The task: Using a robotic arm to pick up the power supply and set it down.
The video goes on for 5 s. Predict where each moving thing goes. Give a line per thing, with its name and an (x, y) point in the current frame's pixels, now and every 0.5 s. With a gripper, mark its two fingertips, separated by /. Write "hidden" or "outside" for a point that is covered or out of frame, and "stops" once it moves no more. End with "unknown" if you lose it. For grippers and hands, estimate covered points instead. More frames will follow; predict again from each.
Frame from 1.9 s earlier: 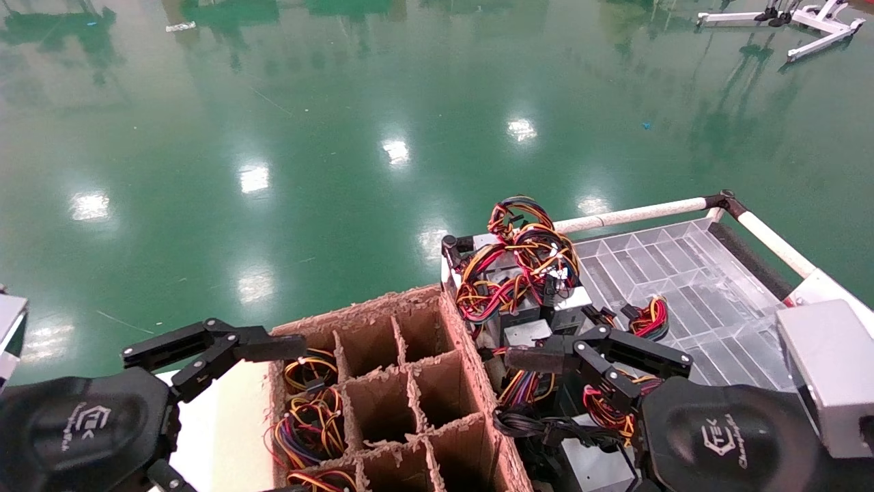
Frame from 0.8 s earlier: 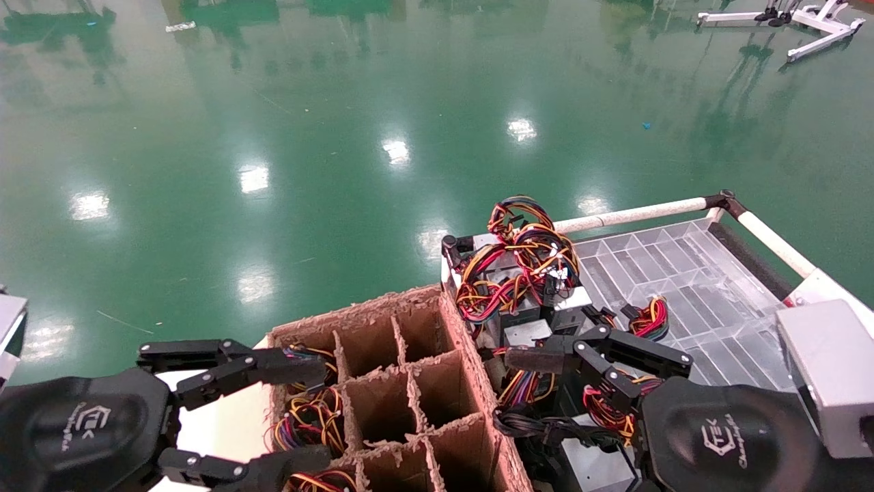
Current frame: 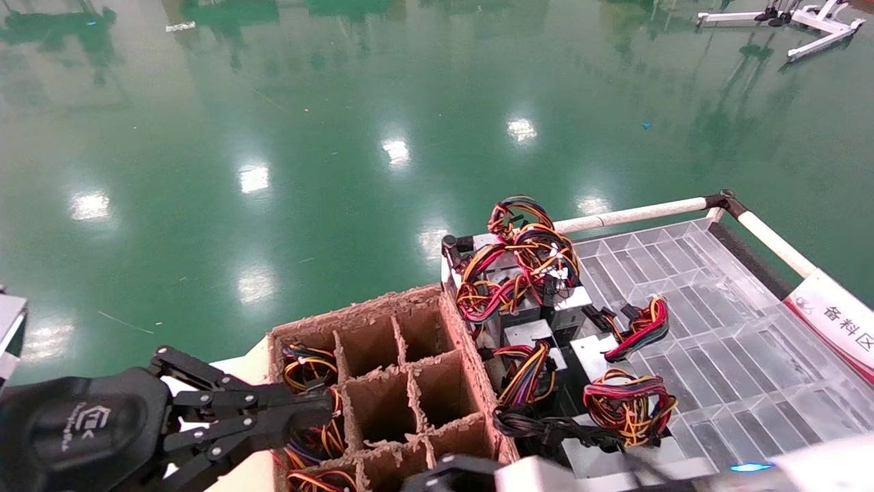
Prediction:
grey power supply with coloured cables: hidden hidden hidden hidden hidden hidden (365, 440) (506, 286) (580, 160) (611, 165) (601, 191)
robot's left gripper: (331, 409)/(331, 395) (331, 405)/(331, 398) (331, 406)/(331, 398) (330, 419)/(329, 385) (321, 454)/(320, 360) (307, 481)/(308, 345) (303, 488)/(304, 341) stops
robot's right gripper: outside outside outside outside outside outside (388, 445)/(389, 436) (507, 221)/(508, 214) (601, 62)/(603, 56) (625, 71)/(626, 65) (611, 107)/(611, 102)

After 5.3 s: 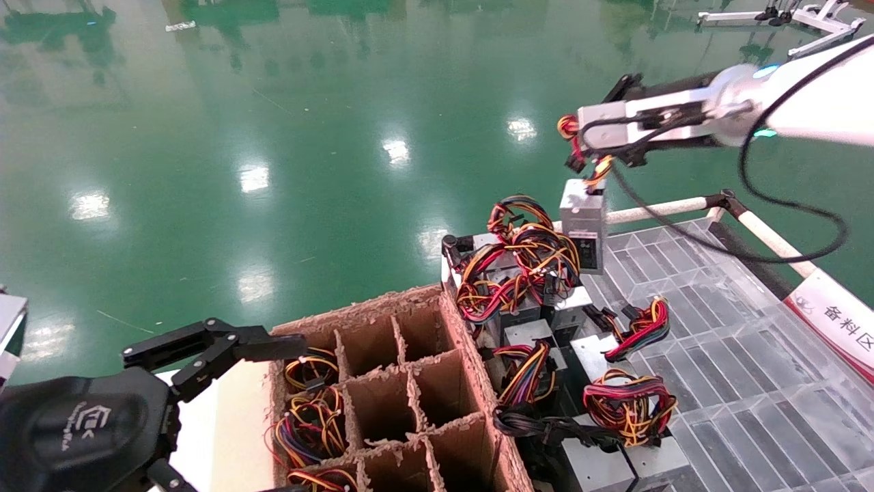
grey power supply with coloured cables: (583, 213) (568, 223) (572, 223) (576, 223) (581, 231) (589, 227) (590, 226) (592, 226) (594, 227) (587, 229) (579, 231)
robot's right gripper: (585, 130)/(585, 126) (564, 162)/(564, 158) (574, 155)/(576, 152) (584, 156)/(587, 154) (597, 166)/(600, 164) (610, 165)/(613, 162) (620, 169)/(623, 166) (621, 161)/(624, 158) (628, 162)/(631, 159) (629, 156)/(631, 154) (616, 164)/(618, 161)

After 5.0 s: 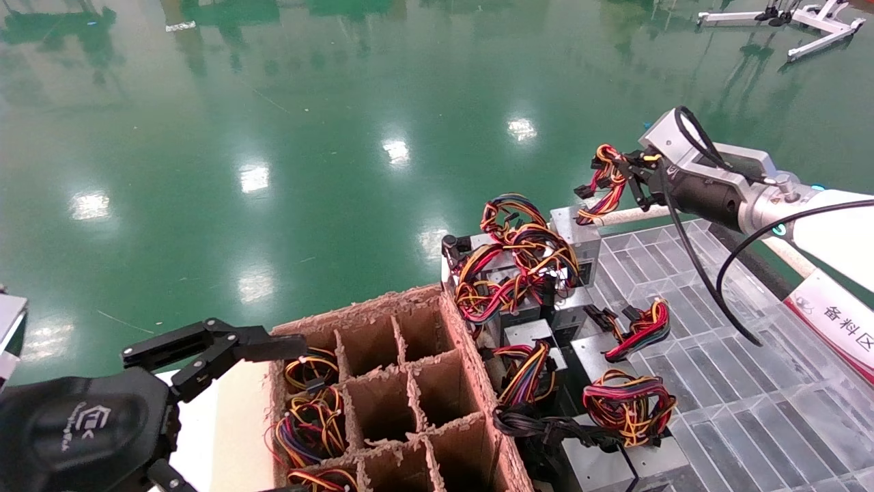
grey power supply with coloured cables: (579, 231) (573, 233) (580, 231) (583, 231) (585, 232) (594, 238) (596, 241) (584, 241) (572, 242) stops
robot's right gripper: (616, 164)/(618, 161) (601, 167)/(604, 165) (608, 169)/(610, 166) (620, 157)/(624, 156) (634, 164)/(638, 162) (636, 185)/(639, 183) (631, 178)/(634, 175) (599, 172)/(602, 169) (596, 177)/(601, 172) (590, 182)/(610, 167) (586, 188)/(619, 163)

